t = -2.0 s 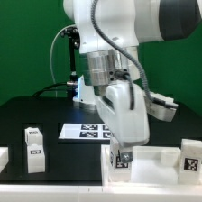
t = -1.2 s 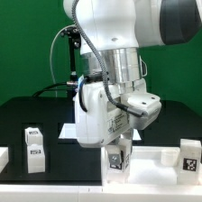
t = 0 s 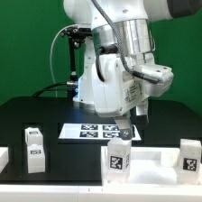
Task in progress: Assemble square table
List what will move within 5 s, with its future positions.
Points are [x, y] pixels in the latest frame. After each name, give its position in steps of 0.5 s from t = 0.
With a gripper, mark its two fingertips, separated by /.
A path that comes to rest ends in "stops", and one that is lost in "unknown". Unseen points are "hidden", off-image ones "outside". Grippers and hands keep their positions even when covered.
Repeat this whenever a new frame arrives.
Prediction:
white square tabletop: [149, 169] [149, 169] [149, 169] [149, 169] [149, 169] [149, 169] [149, 169] [149, 169] [148, 167] [142, 166] [133, 165]
white table leg with tags: [119, 161] [119, 161] [119, 161] [119, 161] [119, 161] [119, 161] [119, 161] [119, 160] [118, 159] [115, 159] [109, 159]
white table leg with tags: [189, 162] [189, 162] [189, 162] [189, 162] [189, 162] [189, 162] [189, 162] [189, 161] [187, 159] [183, 158] [174, 156]
gripper: [141, 126]/[130, 137] [155, 120]/[152, 132] [153, 124]/[151, 135] [149, 133]/[148, 143] [149, 139]/[148, 151] [147, 139]/[150, 151] [148, 138]/[154, 152] [148, 147]/[153, 160] [150, 151]/[151, 155] [150, 152]/[150, 154] [123, 146]/[124, 147]

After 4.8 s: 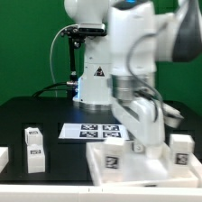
white square tabletop: [139, 165] [123, 165] [126, 163] [124, 161] [135, 160] [130, 158] [117, 155] [109, 159] [129, 162] [137, 166] [143, 168]
white table leg with tags: [113, 159] [101, 159] [131, 158] [142, 157] [165, 149] [168, 142] [156, 134] [143, 134] [159, 134] [165, 139] [164, 141]
white table leg with tags: [181, 157] [164, 154] [170, 146] [167, 142] [156, 133] [136, 128] [114, 125] hidden hidden hidden [108, 139]
gripper: [139, 149]/[140, 150] [118, 147]/[119, 149] [109, 147]/[111, 148] [99, 148]/[102, 149] [96, 152]/[99, 152] [86, 155]/[89, 155] [83, 158]/[85, 157] [92, 171]/[93, 169] [107, 169]/[107, 167] [120, 177]/[120, 176] [123, 177]/[123, 176]

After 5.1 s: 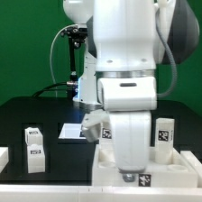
white square tabletop: [144, 168] [147, 169] [149, 169] stops
white table leg with tags: [164, 141] [167, 142] [170, 143] stops
white table leg with tags: [108, 139] [111, 140] [113, 142] stops
gripper: [130, 180]/[130, 178] [140, 185]/[140, 183] [138, 188]/[137, 179] [131, 156]/[147, 146] [93, 156]/[122, 147] [55, 150]/[95, 145] [38, 145]/[77, 142] [43, 147]/[82, 142] [43, 151]/[79, 146] [28, 153]/[64, 147] [26, 151]/[62, 147]

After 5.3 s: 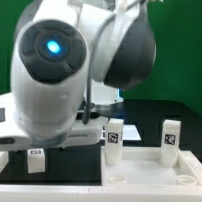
white table leg with tags: [36, 158] [36, 158] [38, 158] [40, 158] [49, 147] [70, 129] [91, 124] [113, 123] [136, 128] [146, 130] [165, 132]
gripper: [22, 150]/[57, 148] [20, 152]/[56, 150] [25, 152]/[59, 151] [30, 155]/[52, 155] [47, 140]/[63, 140] [51, 128]/[67, 128] [86, 111]/[103, 111] [92, 113]/[110, 114] [118, 116]/[136, 116] [136, 119]/[154, 119] [141, 119]/[159, 119]

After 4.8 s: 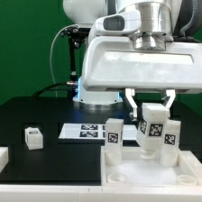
white table leg with tags: [151, 131] [184, 135] [187, 146] [193, 156] [191, 160] [189, 160] [189, 160] [189, 160] [189, 160] [189, 159] [187, 158]
gripper: [141, 119]/[159, 119] [170, 122]/[187, 121] [175, 134]/[192, 133] [181, 143]/[198, 142] [180, 150]/[196, 148] [180, 151]/[196, 150] [171, 150]/outside [164, 151]/outside [176, 151]/[200, 148] [181, 149]/[199, 150] [181, 148]/[197, 152]

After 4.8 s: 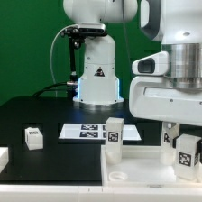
white table leg with tags: [188, 158] [187, 158] [188, 159] [190, 159] [190, 159] [191, 160] [191, 160] stops
gripper: [181, 148]/[198, 151] [182, 148]/[196, 152] [185, 147]/[191, 153] [183, 142]/outside [177, 146]/outside [183, 150]/outside [185, 149]/[200, 154] [188, 149]/[198, 155] [190, 150]/[198, 157] [185, 151]/outside [177, 157]/outside

